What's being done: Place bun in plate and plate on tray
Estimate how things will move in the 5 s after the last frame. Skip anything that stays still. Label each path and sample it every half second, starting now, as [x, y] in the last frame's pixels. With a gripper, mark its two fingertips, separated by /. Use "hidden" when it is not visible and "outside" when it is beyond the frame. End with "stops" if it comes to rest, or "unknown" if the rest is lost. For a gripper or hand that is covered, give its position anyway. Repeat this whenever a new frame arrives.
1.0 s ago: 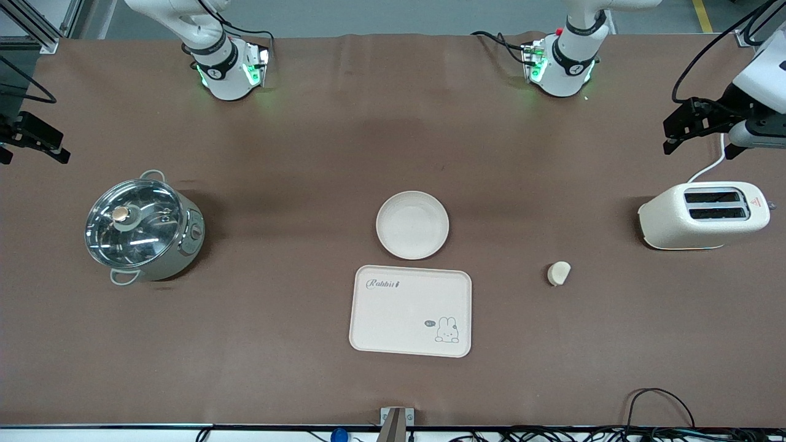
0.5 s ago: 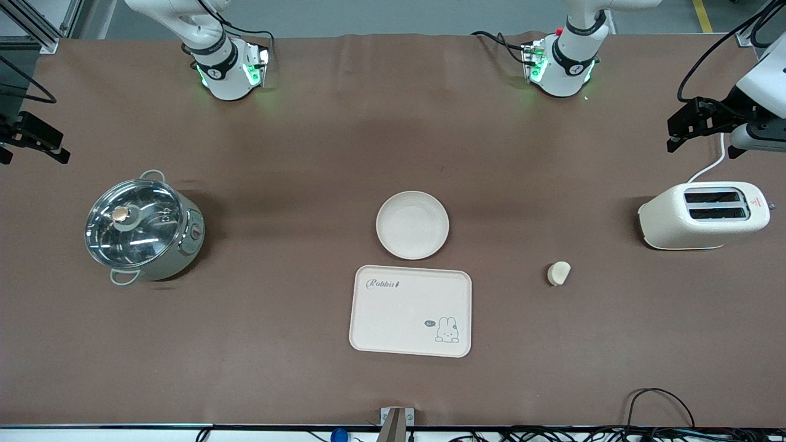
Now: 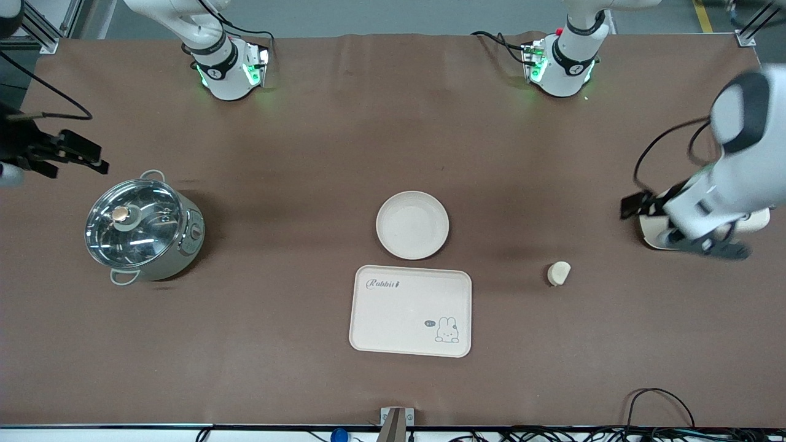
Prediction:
small pale bun: [559, 273] hidden hidden hidden hidden hidden hidden hidden [422, 249] [413, 288] [414, 318]
round cream plate: [413, 225] [413, 225] [413, 225] [413, 225] [413, 225] [413, 225] [413, 225] [411, 231] [410, 238] [401, 274] [404, 304]
robot's left gripper: [623, 215]/[667, 223] [539, 259]/[570, 273] [546, 265]/[576, 282] [549, 269]/[566, 279] [523, 269]/[527, 270] [436, 234]/[440, 234] [417, 235]/[437, 232] [418, 240]/[449, 235] [508, 258]/[547, 257] [624, 202]/[673, 202] [659, 157]/[716, 160]
robot's right gripper: [59, 174]/[106, 170] [122, 213]/[161, 208] [166, 232]/[202, 227] [222, 237]/[251, 235] [298, 227]/[325, 228] [348, 221]/[374, 223] [372, 225]/[387, 226] [380, 228]/[382, 228] [376, 235]/[378, 235] [366, 265]/[368, 266] [371, 293]/[373, 294]

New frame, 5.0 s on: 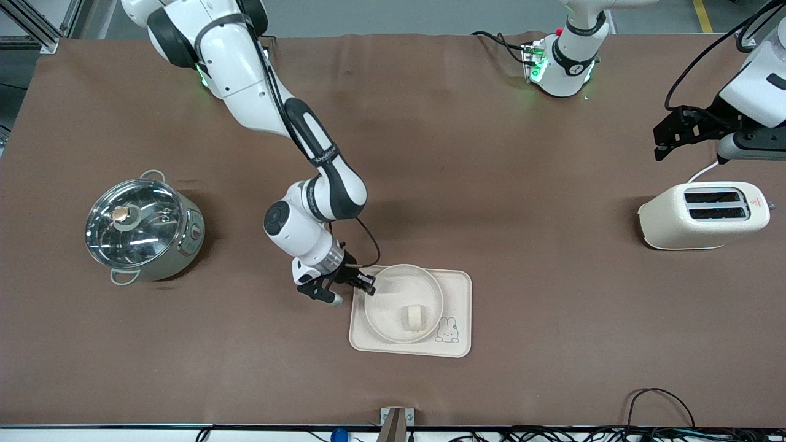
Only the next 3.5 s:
robot's right gripper: [371, 292]/[372, 292] [374, 302]/[376, 303] [376, 300]/[377, 300] [365, 295]/[381, 300] [345, 293]/[371, 303] [241, 277]/[275, 285] [93, 207]/[138, 211] [9, 152]/[61, 155]

